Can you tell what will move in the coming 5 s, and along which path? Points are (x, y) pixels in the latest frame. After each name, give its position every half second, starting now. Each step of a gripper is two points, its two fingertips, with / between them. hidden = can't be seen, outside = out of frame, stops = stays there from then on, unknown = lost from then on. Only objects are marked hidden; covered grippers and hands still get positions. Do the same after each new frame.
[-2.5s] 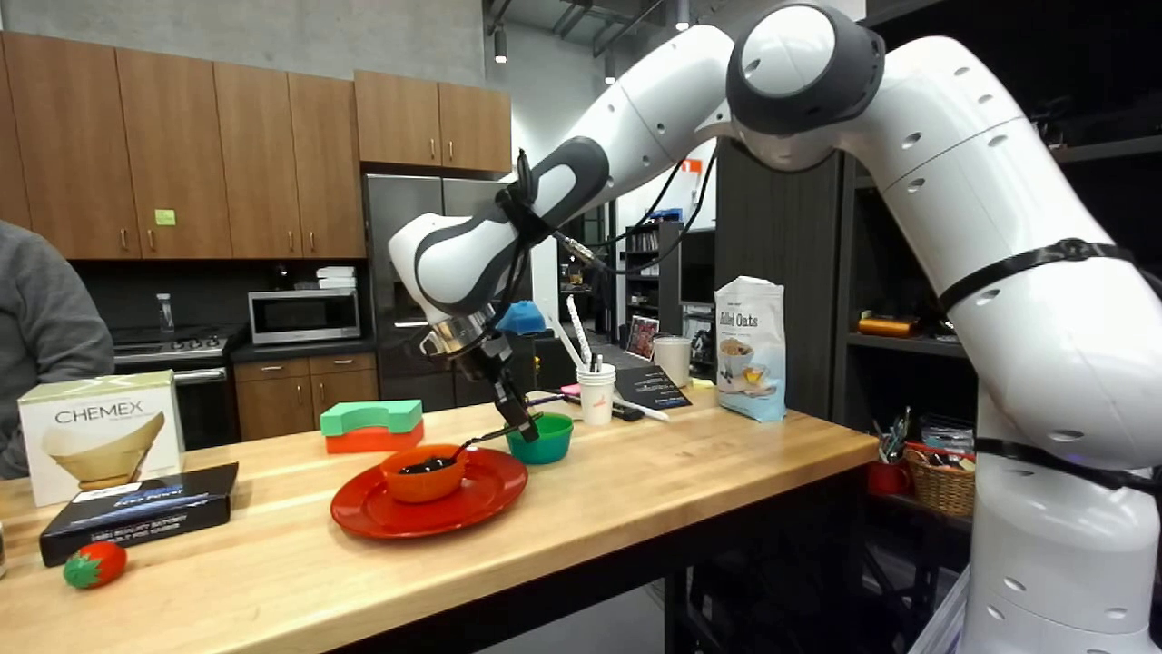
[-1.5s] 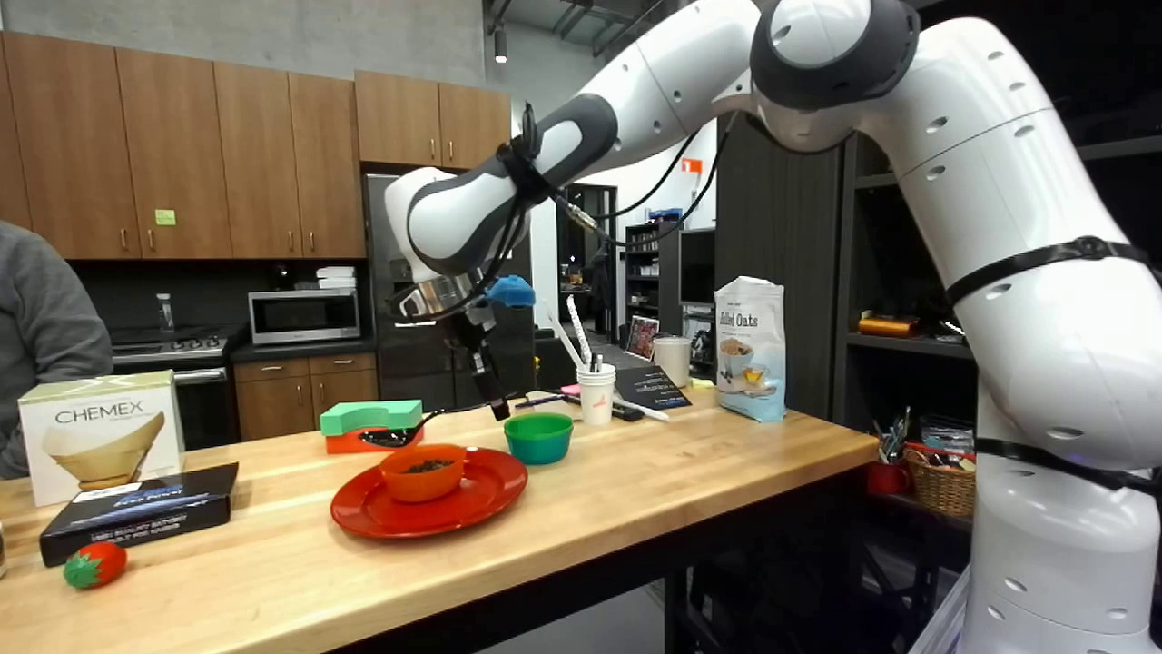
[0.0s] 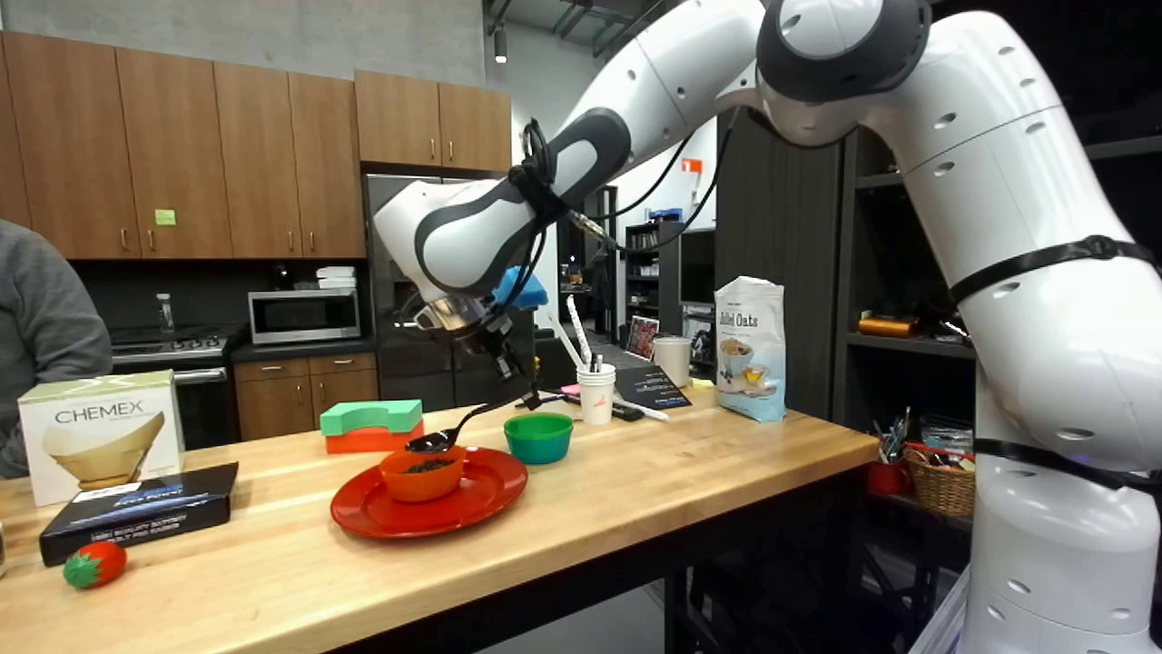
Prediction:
gripper: (534, 399)/(536, 407) (524, 384)/(529, 391) (519, 356)/(526, 364) (522, 346)/(531, 354) (518, 338)/(527, 346) (521, 361)/(527, 369) (513, 390)/(515, 398) (517, 404)/(517, 412) (527, 412)/(527, 420) (542, 406)/(544, 414) (532, 395)/(536, 404)

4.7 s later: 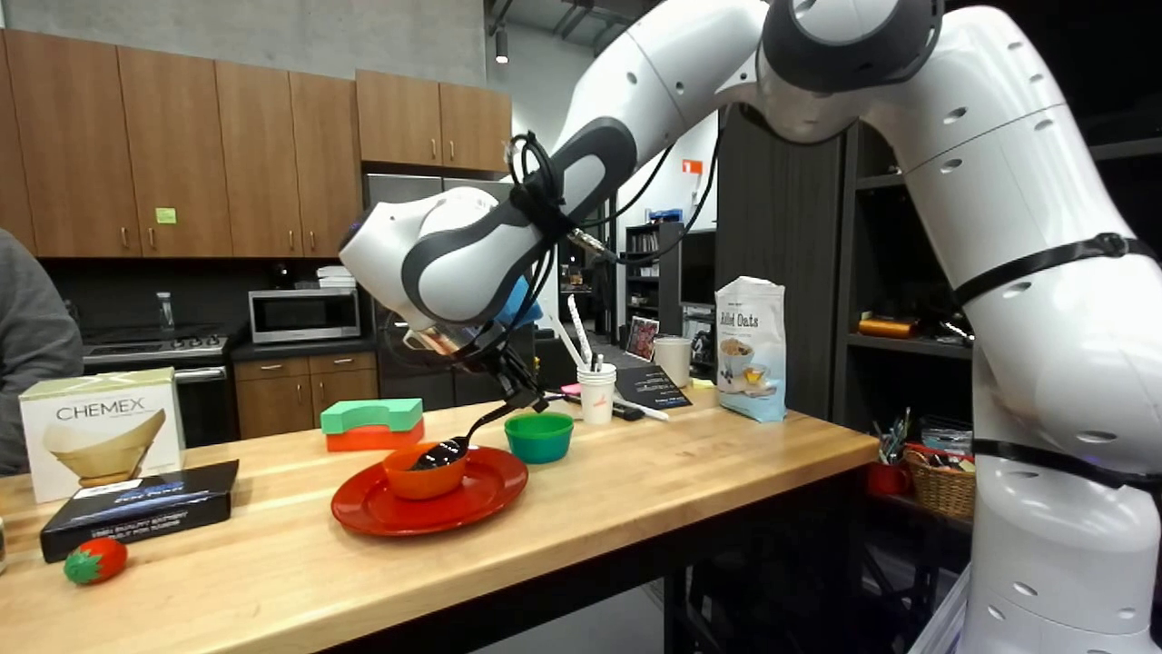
black slotted spoon: (470, 431) (465, 429) (464, 429) (462, 430) (462, 433) (464, 442) (463, 452) (461, 461) (466, 455) (466, 449) (461, 443)
gripper: (540, 400)/(543, 408) (527, 393)/(532, 402) (520, 377)/(526, 387) (519, 383)/(525, 392) (521, 395)/(527, 404) (524, 406)/(530, 414) (530, 430)/(534, 437) (532, 456)/(533, 461) (537, 453)/(536, 458) (537, 445)/(536, 450) (532, 437)/(531, 442)

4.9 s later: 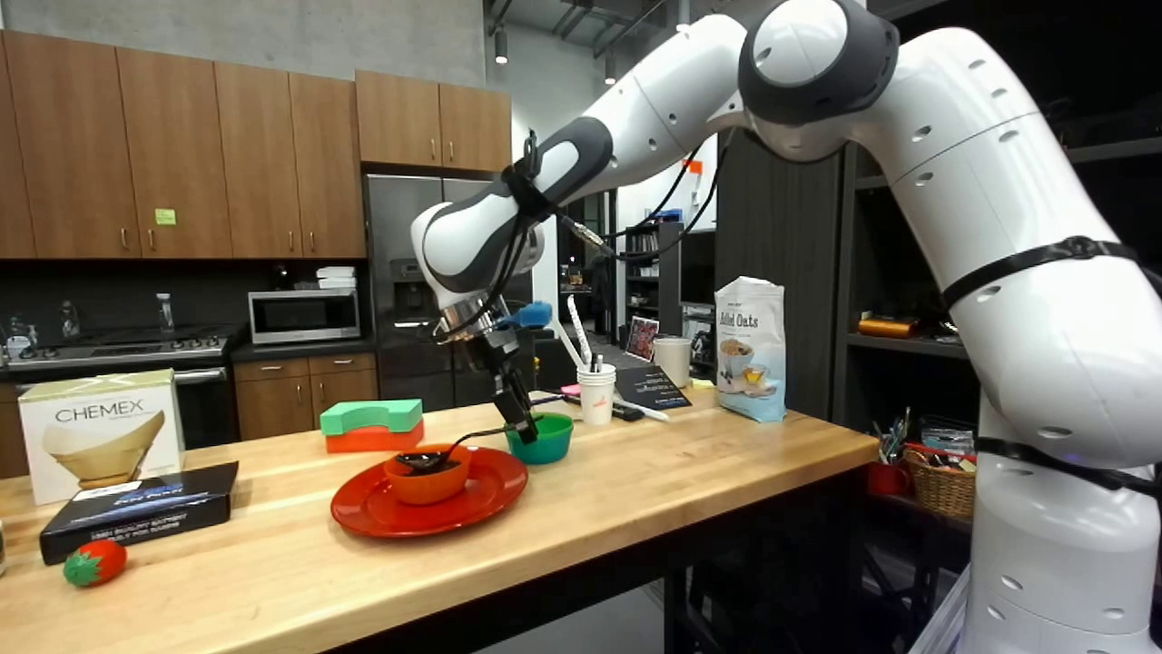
black slotted spoon: (461, 443) (464, 442) (475, 442) (472, 434) (469, 430) (469, 421) (470, 407) (471, 403) (472, 402) (460, 403) (447, 405)
gripper: (532, 438)/(531, 443) (534, 436)/(534, 441) (552, 419)/(554, 425) (533, 394)/(538, 401) (521, 376)/(528, 384) (522, 357)/(531, 363) (503, 335)/(513, 339) (487, 333)/(497, 336) (502, 339)/(511, 343) (531, 353)/(536, 359) (518, 382)/(519, 389)

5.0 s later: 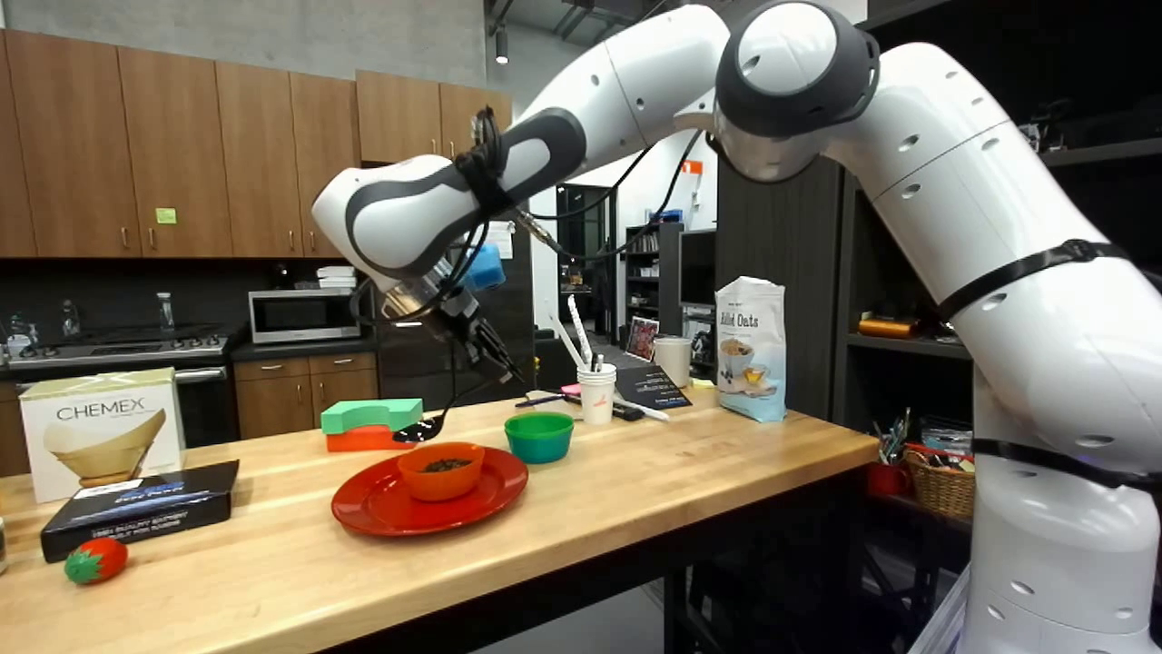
black slotted spoon: (447, 405) (442, 407) (461, 413) (480, 425) (481, 430) (479, 432) (473, 431) (472, 435) (479, 448) stops
gripper: (518, 382)/(519, 389) (511, 397)/(509, 405) (530, 402)/(528, 410) (557, 412)/(556, 421) (558, 407)/(559, 417) (545, 400)/(548, 410) (533, 387)/(539, 397) (530, 396)/(537, 405) (541, 413)/(547, 420) (551, 442)/(554, 447) (548, 453)/(548, 458)

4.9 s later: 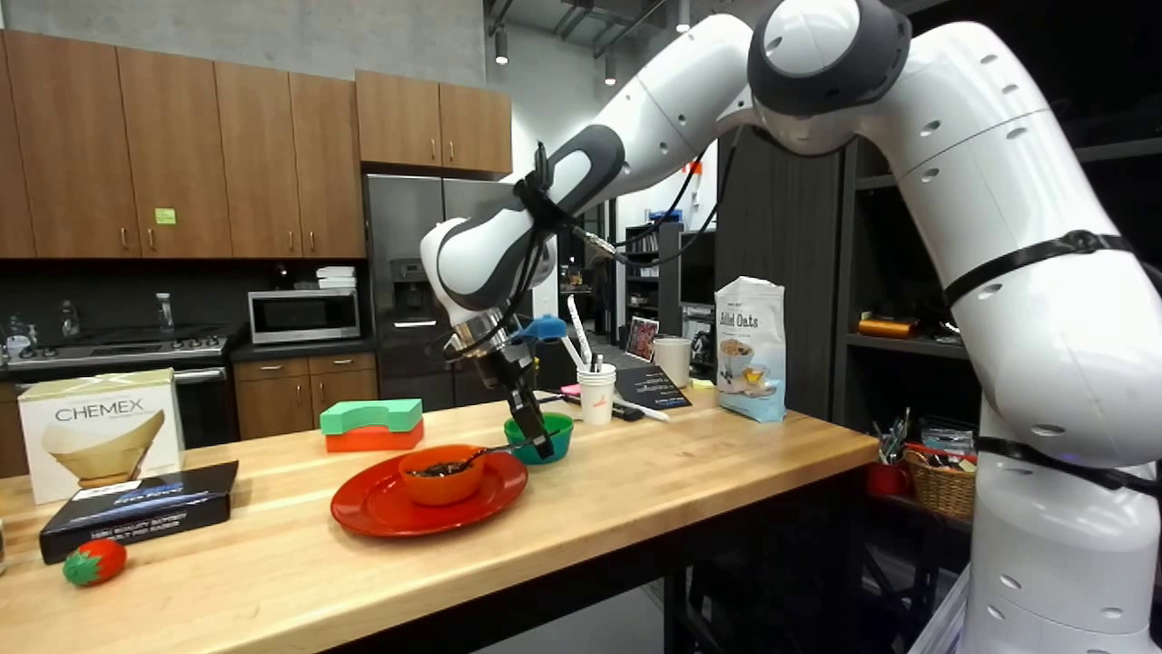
black slotted spoon: (477, 456) (477, 454) (477, 452) (476, 455) (468, 479) (456, 516) (437, 582) (421, 634) stops
orange bowl: (441, 474) (441, 474) (441, 474) (439, 477) (426, 494) (418, 505) hidden hidden hidden hidden hidden
gripper: (548, 453)/(548, 458) (547, 452)/(547, 457) (546, 449)/(546, 454) (552, 447)/(551, 453) (561, 466)/(559, 473) (528, 524)/(524, 537) (526, 616)/(519, 640) stops

